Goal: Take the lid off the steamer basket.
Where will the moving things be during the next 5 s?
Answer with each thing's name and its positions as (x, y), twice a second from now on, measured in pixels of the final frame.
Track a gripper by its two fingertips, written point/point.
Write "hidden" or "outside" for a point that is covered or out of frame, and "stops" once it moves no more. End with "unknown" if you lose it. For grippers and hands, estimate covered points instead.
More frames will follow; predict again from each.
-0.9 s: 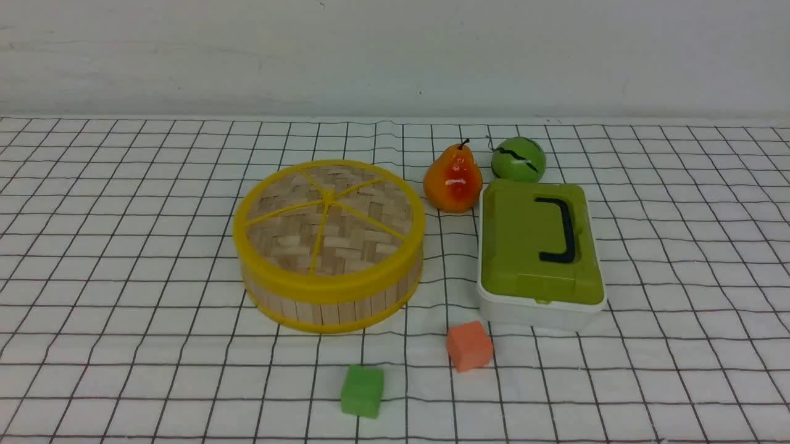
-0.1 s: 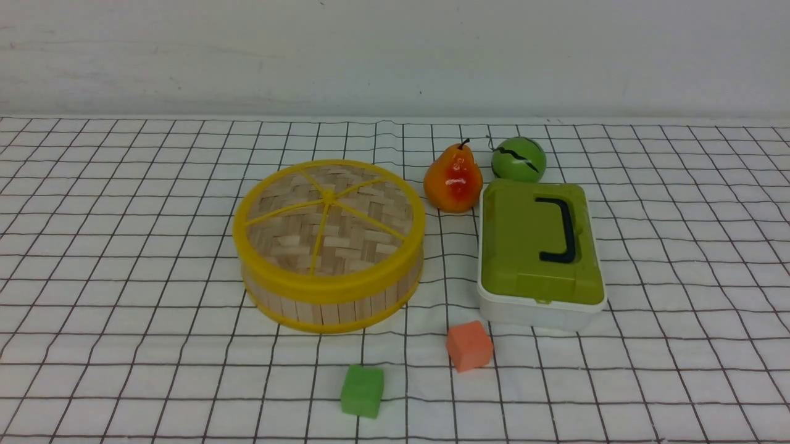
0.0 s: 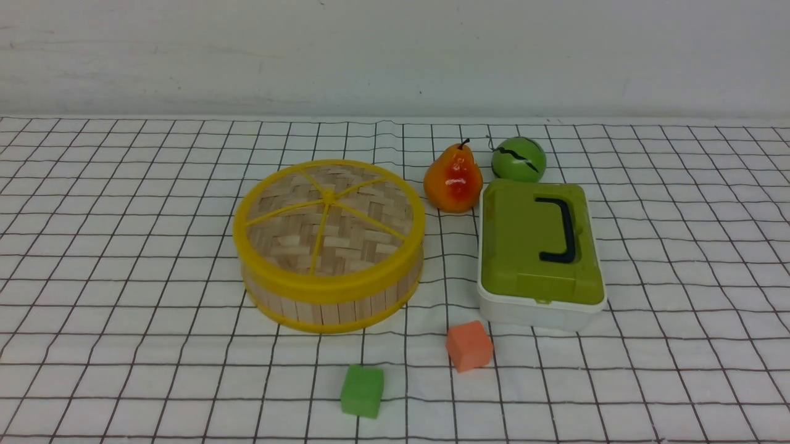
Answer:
yellow-rimmed woven bamboo steamer lid: (328, 227) (328, 227) (328, 227) (328, 227) (328, 227) (328, 227) (328, 227) (328, 227) (328, 227) (273, 238) (203, 251)
robot's left gripper: outside outside outside outside outside outside (235, 223)/(235, 223) (314, 155)/(314, 155) (319, 182)/(343, 186) (326, 188)/(336, 189) (129, 41)/(143, 41)

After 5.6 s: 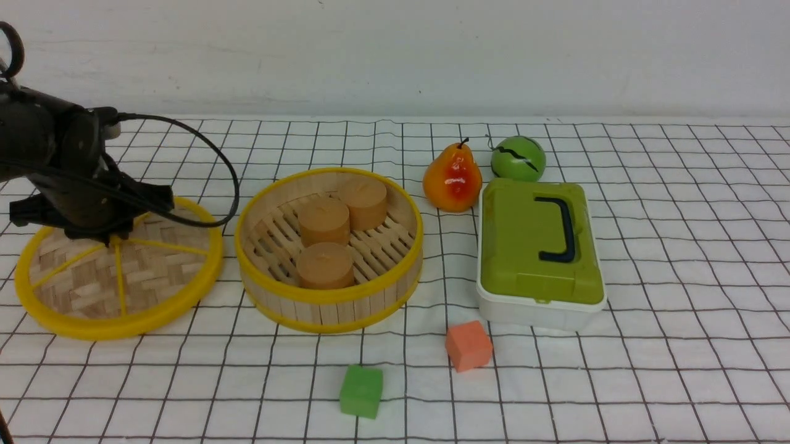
robot's left gripper: (110, 234)/(124, 233) (29, 64)/(48, 59) (104, 213)/(104, 213) (50, 325)/(50, 325) outside outside outside outside outside stops

